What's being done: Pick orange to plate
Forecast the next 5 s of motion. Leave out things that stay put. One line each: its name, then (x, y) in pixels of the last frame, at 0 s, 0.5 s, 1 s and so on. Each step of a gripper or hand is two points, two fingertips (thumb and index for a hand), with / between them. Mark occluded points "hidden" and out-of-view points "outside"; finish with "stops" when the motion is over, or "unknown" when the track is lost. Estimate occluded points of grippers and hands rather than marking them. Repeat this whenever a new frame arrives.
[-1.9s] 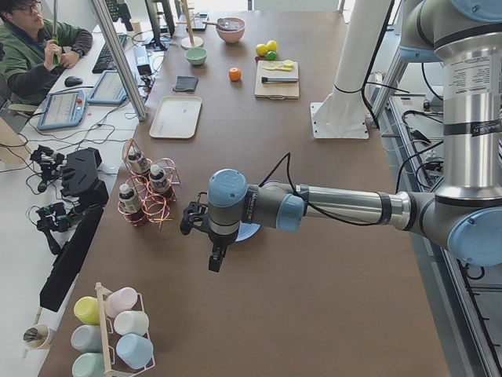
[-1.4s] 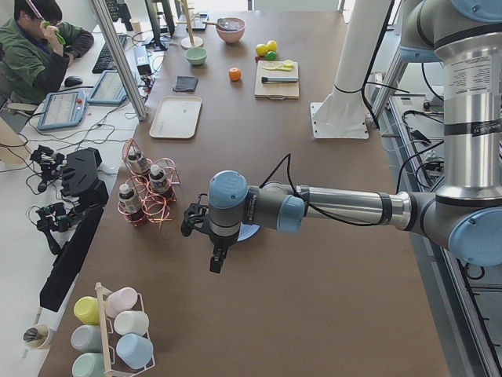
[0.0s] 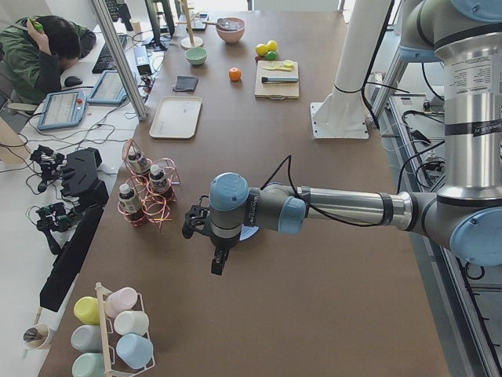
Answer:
green-handled reacher stick: (9, 24) (10, 24) (11, 25) (11, 25) (11, 25) (12, 25) (12, 25) (13, 25) (17, 26) (25, 30) (33, 34)
hand (person's right) on the left: (30, 22)/(36, 24) (32, 21)/(38, 24) (33, 21)/(40, 24) (35, 20)/(42, 24) (35, 20)/(42, 24) (35, 21)/(43, 23) (36, 21)/(44, 23) (38, 21)/(46, 23) (44, 23)/(52, 26) (55, 29)/(63, 30) (67, 34)/(73, 34)
hand (person's left) on the right: outside outside outside (68, 60)/(71, 64) (68, 60)/(71, 64) (68, 59)/(71, 64) (68, 59)/(71, 64) (68, 59)/(72, 65) (68, 56)/(73, 64) (62, 46)/(63, 53) (57, 36)/(54, 41)
robot's left gripper: (219, 270)/(228, 243) (219, 270)/(228, 243) (219, 270)/(228, 243) (219, 269)/(228, 242) (217, 267)/(226, 240) (209, 255)/(219, 229) (202, 250)/(212, 224) (200, 251)/(211, 226) (209, 251)/(217, 226) (217, 250)/(224, 227) (221, 250)/(230, 229)
robot's right gripper: (248, 3)/outside (248, 4)/outside (248, 3)/outside (248, 4)/outside (248, 4)/outside (248, 4)/outside (248, 4)/outside (244, 6)/(245, 1) (237, 15)/(239, 10) (234, 20)/(237, 15) (233, 22)/(236, 18)

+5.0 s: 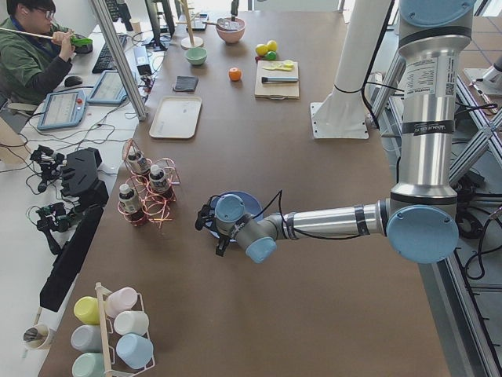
blue plate: (235, 216) (236, 214) (238, 212) (238, 201) (236, 169) (238, 140) (243, 117) (253, 110) (256, 113) stops
green-handled reacher stick: (33, 35) (32, 34) (32, 33) (31, 32) (32, 32) (32, 29) (39, 24) (58, 16) (50, 12) (44, 13) (38, 15)
hand (person's left) on the right: (56, 35)/(53, 41) (59, 38)/(59, 43) (62, 41)/(64, 45) (64, 42)/(67, 47) (64, 41)/(66, 45) (60, 33)/(59, 37) (59, 26)/(55, 29) (60, 22)/(57, 21) (59, 25)/(53, 25) stops
robot's left gripper: (222, 250)/(230, 229) (225, 251)/(233, 230) (227, 247)/(232, 235) (230, 228)/(230, 227) (227, 195)/(228, 194) (237, 159)/(238, 158) (245, 130)/(245, 129) (255, 126)/(255, 125) (256, 129)/(256, 126) (253, 129)/(253, 114) (252, 128)/(252, 113)
robot's right gripper: (233, 22)/(236, 18) (232, 24)/(234, 19) (231, 24)/(234, 19) (231, 25)/(233, 20) (228, 31)/(230, 25) (226, 40)/(229, 34) (227, 43)/(230, 38) (228, 48)/(231, 42) (229, 52)/(232, 46) (233, 64)/(235, 57) (235, 72)/(237, 63)

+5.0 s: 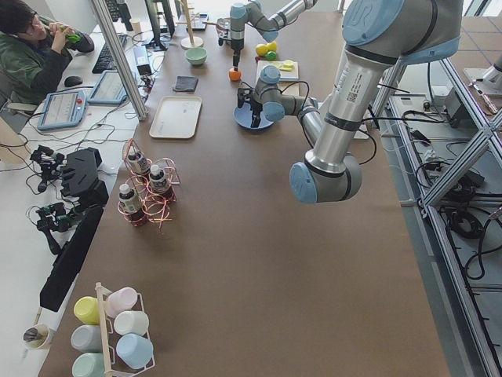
orange: (235, 74) (235, 74) (234, 72) (234, 70) (235, 70) (238, 75) hidden hidden (257, 113) stops
robot's left gripper: (252, 128)/(252, 113) (252, 128)/(252, 113) (252, 129)/(252, 114) (249, 126)/(249, 110) (237, 125)/(241, 110) (229, 135)/(236, 121) (227, 156)/(233, 141) (223, 174)/(230, 158) (223, 179)/(230, 163) (220, 184)/(228, 167) (210, 215)/(223, 197)
robot's right gripper: (235, 72)/(237, 63) (234, 75)/(236, 67) (233, 79)/(235, 71) (233, 80)/(235, 73) (233, 74)/(235, 68) (242, 89)/(244, 82) (256, 105)/(256, 98) (257, 115)/(258, 107) (255, 118)/(257, 108) (250, 98)/(253, 88) (241, 66)/(243, 57)

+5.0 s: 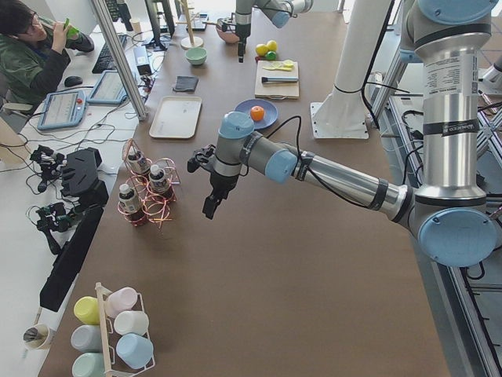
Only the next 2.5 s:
green-handled reacher stick: (39, 20) (42, 16) (45, 12) stops
hand (person's right) on the left: (61, 24)/(70, 27) (61, 26)/(70, 30) (60, 27)/(71, 32) (60, 29)/(72, 34) (61, 30)/(72, 35) (63, 30)/(73, 37)
hand (person's left) on the right: (60, 27)/(54, 25) (58, 24)/(52, 22) (56, 21)/(49, 18) stops
robot's left gripper: (210, 217)/(223, 199) (210, 246)/(226, 224) (214, 255)/(229, 231) (222, 269)/(234, 243) stops
robot's right gripper: (241, 64)/(243, 56) (241, 31)/(240, 24) (249, 5)/outside (256, 2)/outside stops

